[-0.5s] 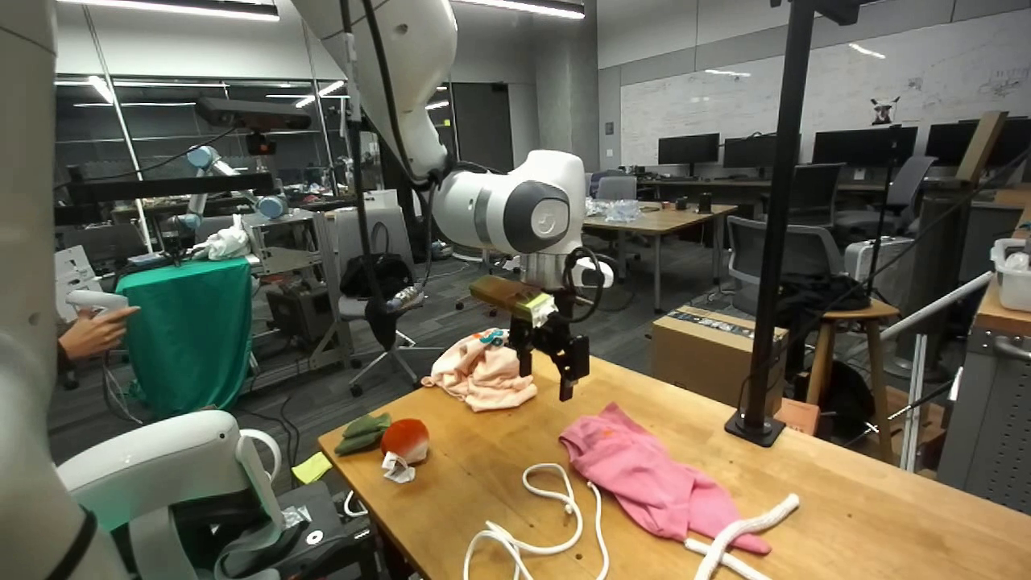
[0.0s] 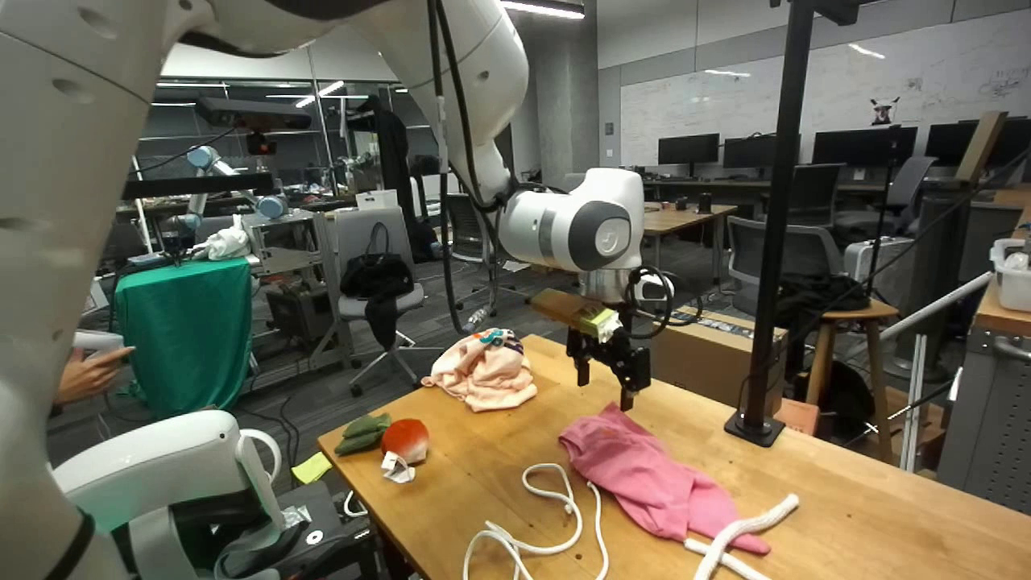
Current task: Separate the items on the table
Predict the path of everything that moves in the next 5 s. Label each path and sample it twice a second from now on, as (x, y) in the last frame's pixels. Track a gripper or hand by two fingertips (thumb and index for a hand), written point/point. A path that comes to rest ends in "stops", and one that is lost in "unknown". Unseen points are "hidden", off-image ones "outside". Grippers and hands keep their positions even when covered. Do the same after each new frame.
pink cloth: (651, 478) (651, 478) (651, 478) (651, 478) (648, 480) (640, 472) (630, 452) (623, 429) (628, 411) (631, 405) (630, 402)
thick white rope: (736, 543) (736, 543) (736, 543) (736, 543) (736, 543) (728, 538) (720, 532) stops
human hand: (92, 350)/(134, 350) (89, 358)/(123, 362) (85, 367)/(112, 374) (87, 375)/(113, 383) (94, 376)/(124, 384) (103, 381)/(144, 378) (141, 377)/(181, 372) (181, 372)/(217, 368) (181, 365)/(216, 363) (166, 354)/(206, 354) outside
gripper: (626, 408)/(585, 386) (655, 439)/(614, 413) (660, 461)/(619, 429) (654, 475)/(614, 440) (649, 488)/(609, 453) (640, 481)/(602, 447) (628, 466)/(593, 433) (622, 437)/(592, 408) (629, 420)/(603, 392) (634, 416)/(608, 390) (620, 384)/(594, 364)

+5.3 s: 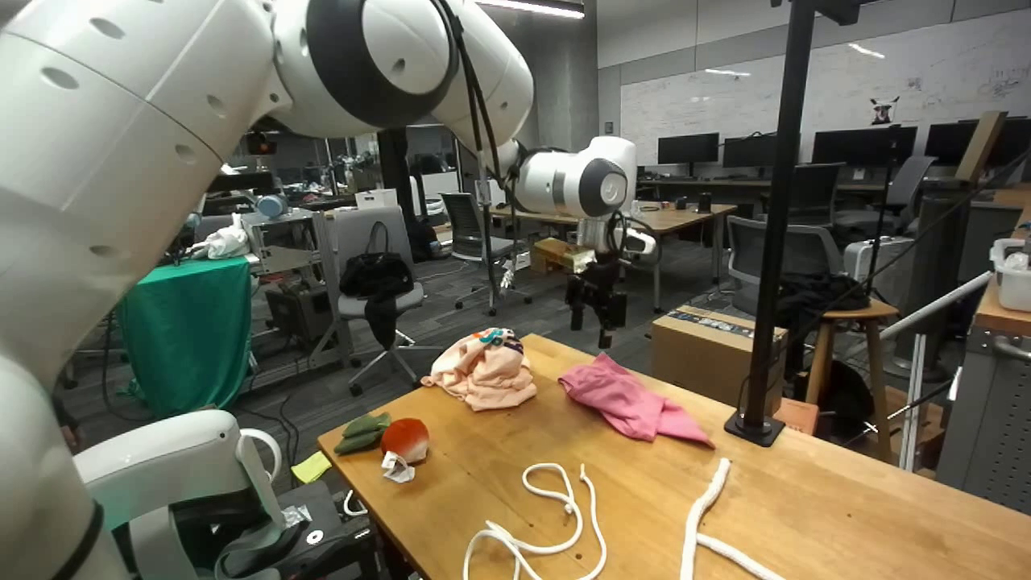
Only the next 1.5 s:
gripper: (605, 348)/(578, 332) (574, 307)/(542, 298) (560, 288)/(522, 274) (557, 295)/(509, 262)

